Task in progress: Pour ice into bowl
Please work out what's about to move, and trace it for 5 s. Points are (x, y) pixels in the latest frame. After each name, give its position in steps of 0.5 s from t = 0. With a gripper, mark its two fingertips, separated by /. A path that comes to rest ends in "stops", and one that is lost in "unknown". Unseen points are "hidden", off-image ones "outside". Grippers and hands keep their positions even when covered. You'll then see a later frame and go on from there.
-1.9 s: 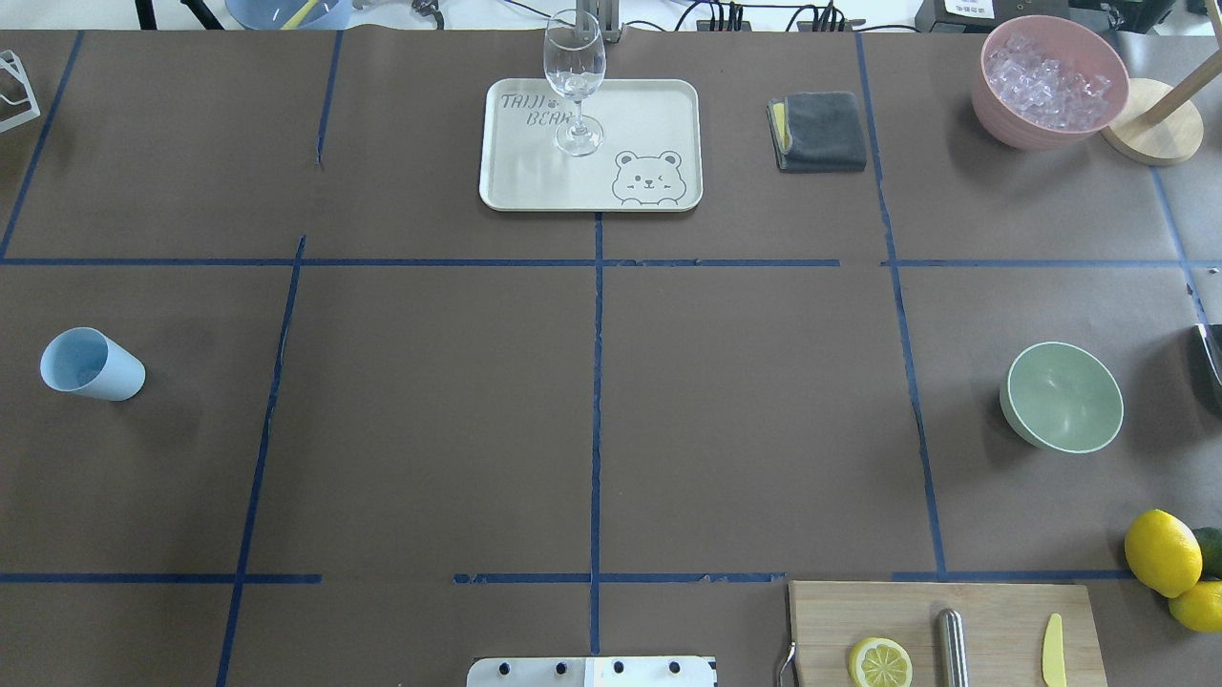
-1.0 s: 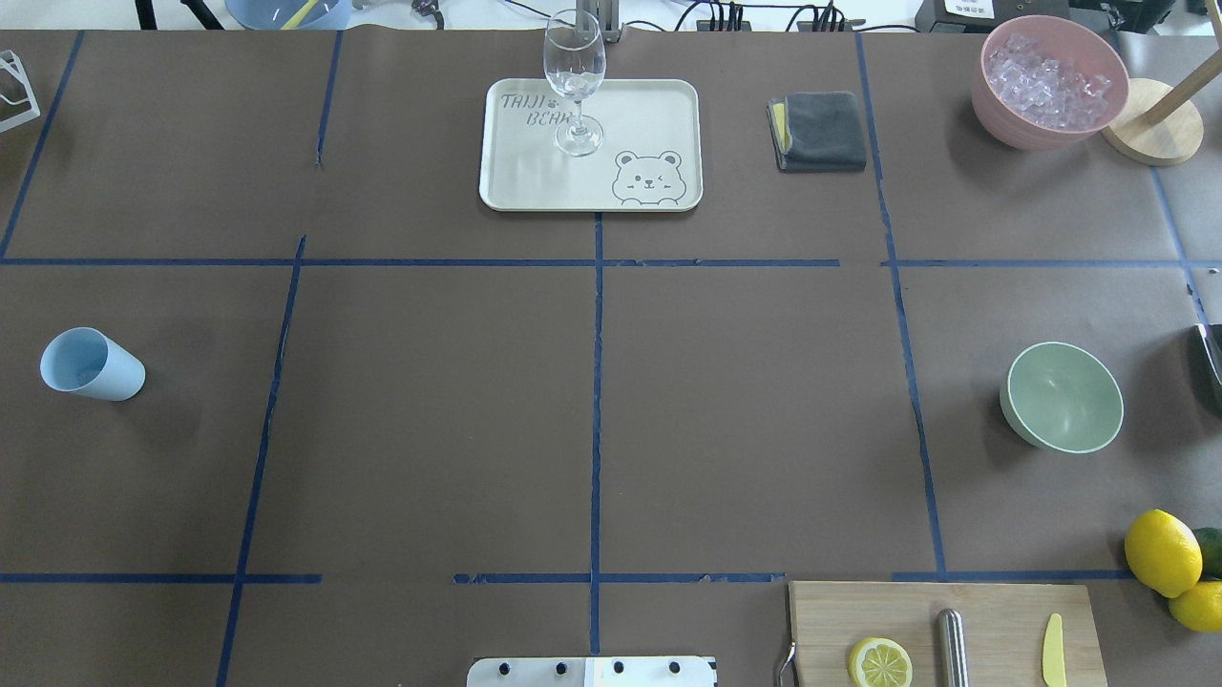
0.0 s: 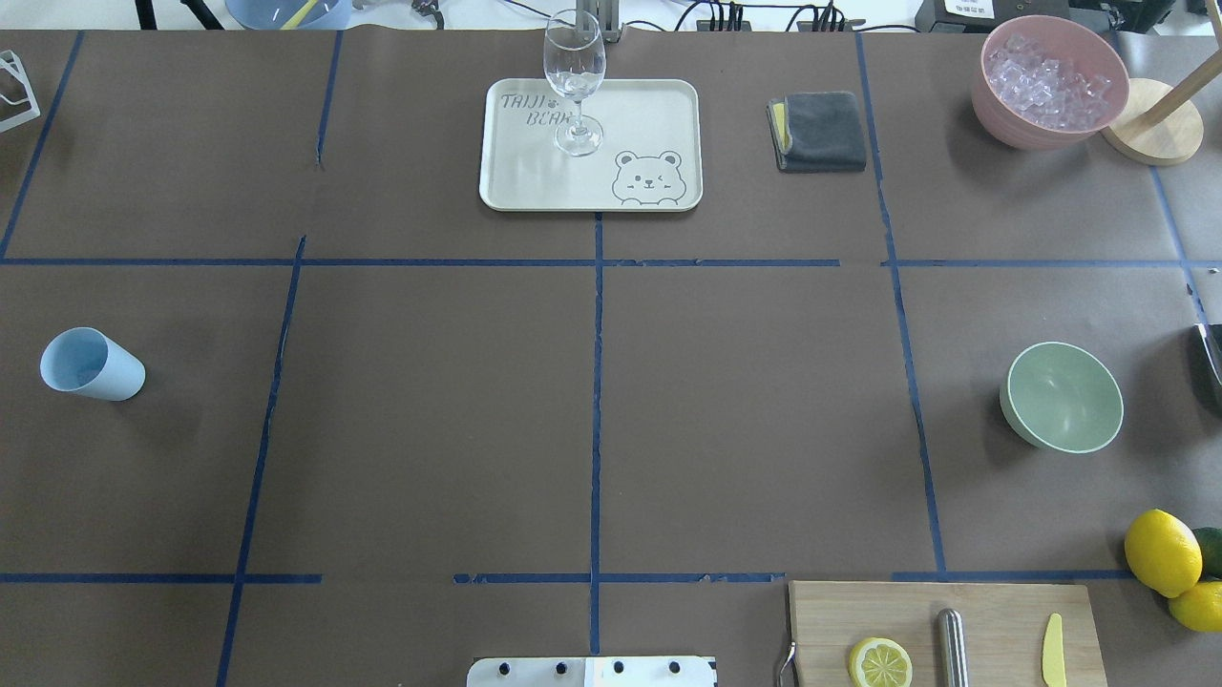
green bowl: (1062, 397) (1062, 397) (1062, 397) (1062, 397) (1060, 397) (1007, 377) (798, 306) (580, 303) (430, 330) (423, 342) (416, 355)
robot's right gripper: outside outside (1140, 363)/(1200, 350) (1081, 385)/(1134, 376) (1096, 390)/(1105, 389) (1050, 364)/(1052, 364) (851, 292)/(854, 292) (626, 313)/(630, 313) (476, 343)/(479, 344) (458, 366)/(461, 366) (448, 348)/(476, 354)

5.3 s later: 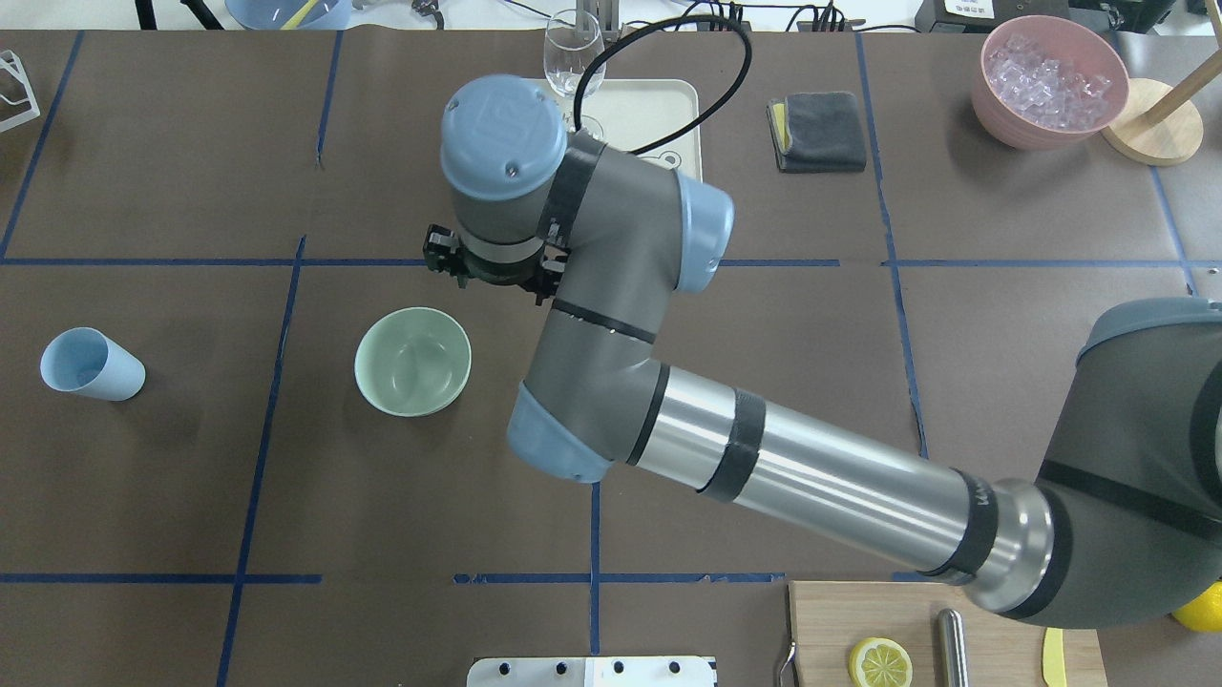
robot's left gripper: outside outside outside outside outside outside outside/(50, 354) (21, 383)/(94, 393) (31, 411)/(105, 416) (42, 400)/(116, 405) (55, 386)/(129, 389)
robot's right gripper: (474, 283)/(537, 297) (682, 188)/(764, 180) (846, 157)/(924, 146) (991, 163)/(1068, 147) (1138, 189)/(1211, 165) (1187, 202)/outside stops

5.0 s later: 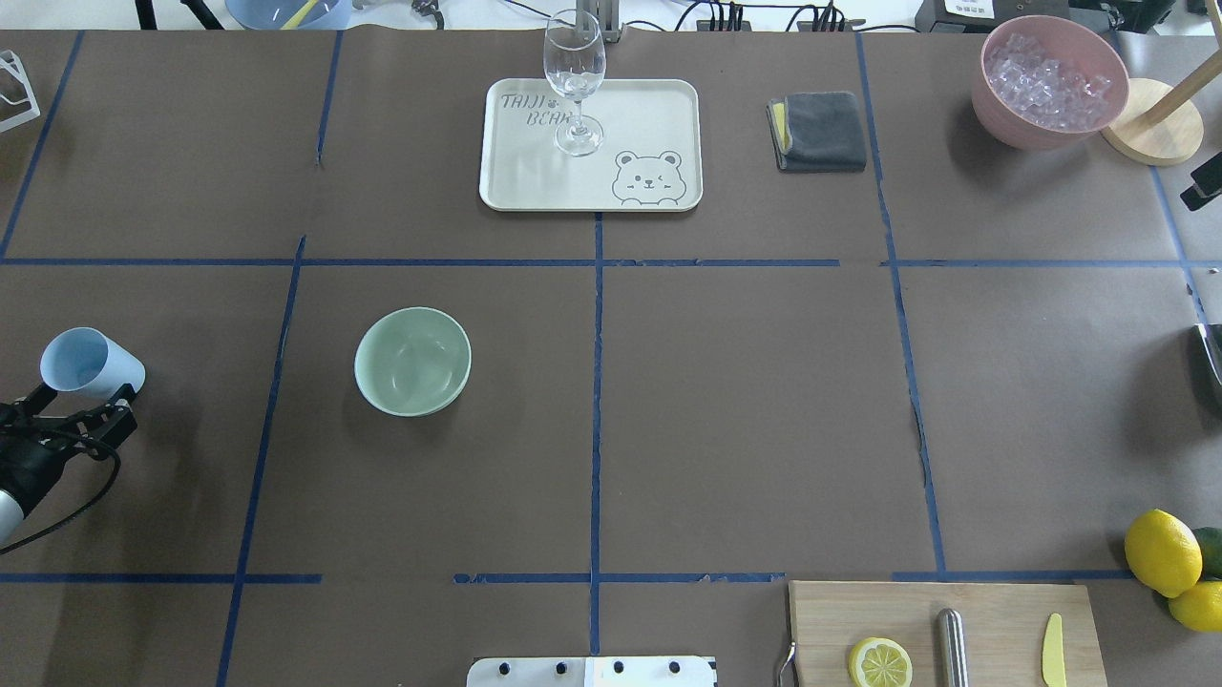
light blue cup: (92, 365) (92, 365) (92, 365) (92, 360) (95, 356) (98, 349) (101, 340) (152, 328) (208, 323) (265, 313) (288, 309)
robot's left gripper: (55, 386)/(129, 389) (51, 375)/(125, 376) (59, 364)/(131, 362) (65, 352)/(136, 349) (77, 351)/(147, 347) (83, 347)/(136, 344) (93, 336)/(143, 335) (159, 317)/(208, 324) (204, 311)/(256, 326) (254, 298)/(307, 319) (262, 285)/(312, 315)
robot's right gripper: (1188, 203)/outside (1187, 199)/outside (1186, 198)/outside (1185, 197)/outside (1185, 196)/outside (1185, 196)/outside (1185, 196)/outside (1196, 198)/outside outside outside outside

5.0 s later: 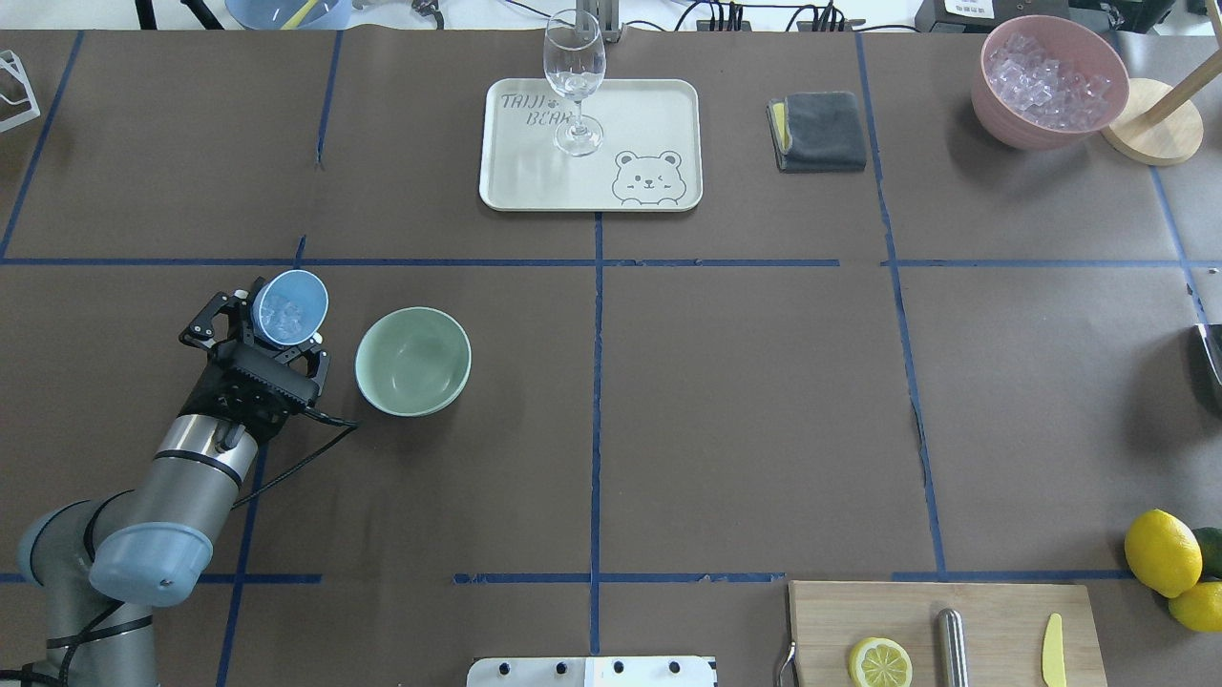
light blue cup: (288, 309) (299, 317) (310, 325) (321, 332) (321, 328) (319, 322) (325, 320) (333, 319) (346, 325) (342, 324) (313, 320)
small batch of ice cubes: (288, 315) hidden hidden hidden (418, 368) stops
robot's left gripper: (263, 285)/(313, 315) (304, 294)/(340, 330) (313, 296)/(335, 333) (324, 298)/(329, 333) (333, 298)/(328, 330) (331, 291)/(320, 321) (333, 288)/(324, 318) (324, 278)/(333, 311) (334, 290)/(373, 329) (335, 298)/(388, 330) (325, 293)/(374, 316)

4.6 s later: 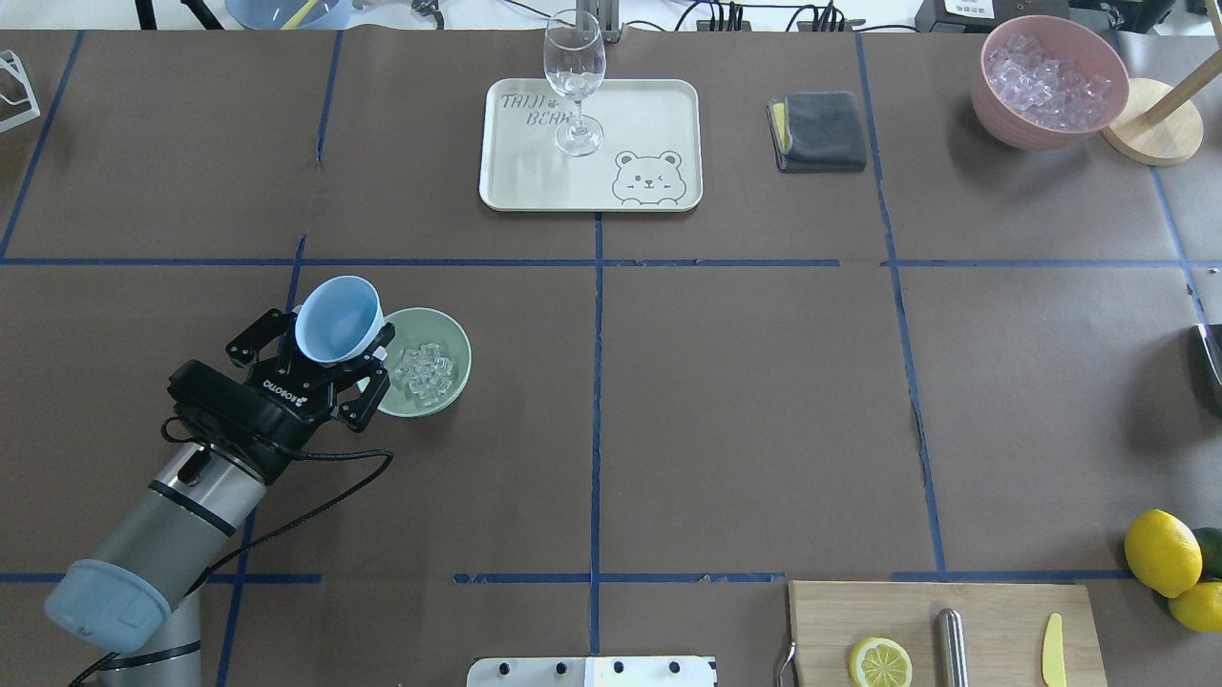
light blue cup: (340, 322) (308, 319) (252, 310) (138, 289) (54, 287) (37, 299) (32, 312) (59, 332) (85, 351) (101, 364) (102, 369)
robot's left gripper: (334, 298)/(387, 328) (323, 292)/(371, 314) (258, 295)/(308, 317) (132, 273)/(185, 288) (41, 280)/(92, 286) (18, 299)/(69, 301) (19, 299)/(71, 300) (49, 319)/(100, 320) (84, 344)/(133, 347) (98, 356)/(146, 359) (97, 358)/(145, 362)

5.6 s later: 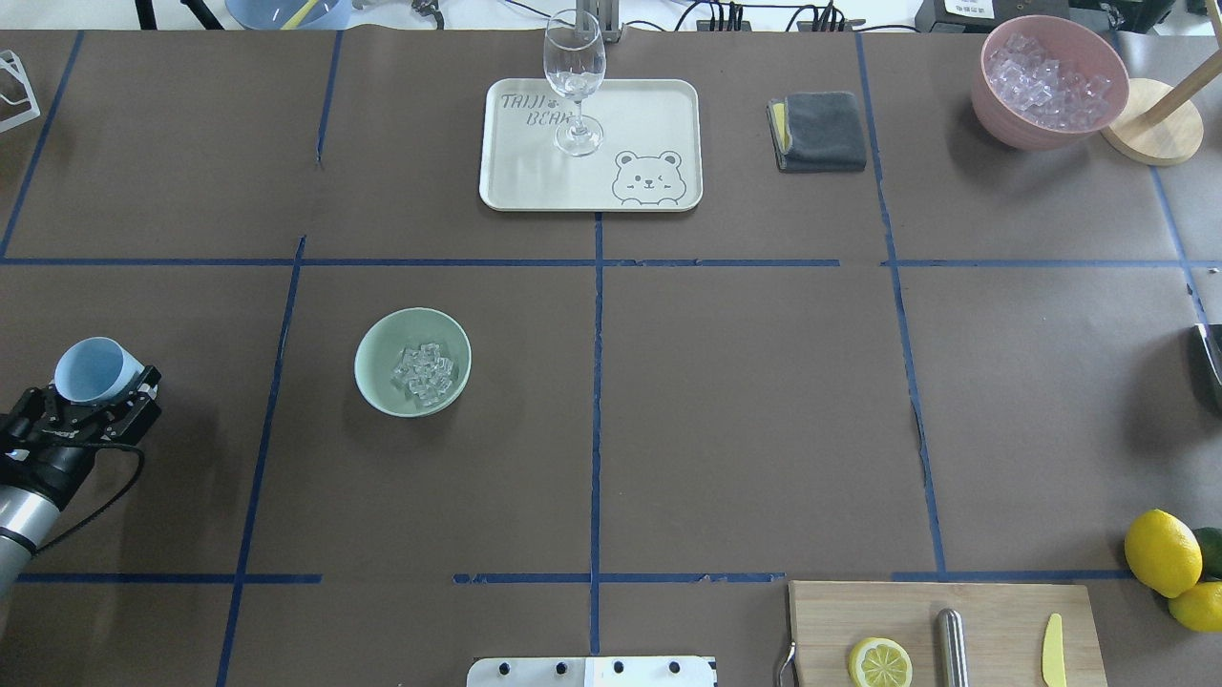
robot's left gripper: (89, 364)/(155, 369) (92, 357)/(159, 368) (69, 331)/(140, 345) (51, 287)/(125, 309) (11, 258)/(86, 291) outside outside outside outside stops
robot's right gripper: outside outside outside outside outside outside outside outside (1118, 209)/(1201, 197) (871, 211)/(953, 206) (654, 265)/(735, 270)

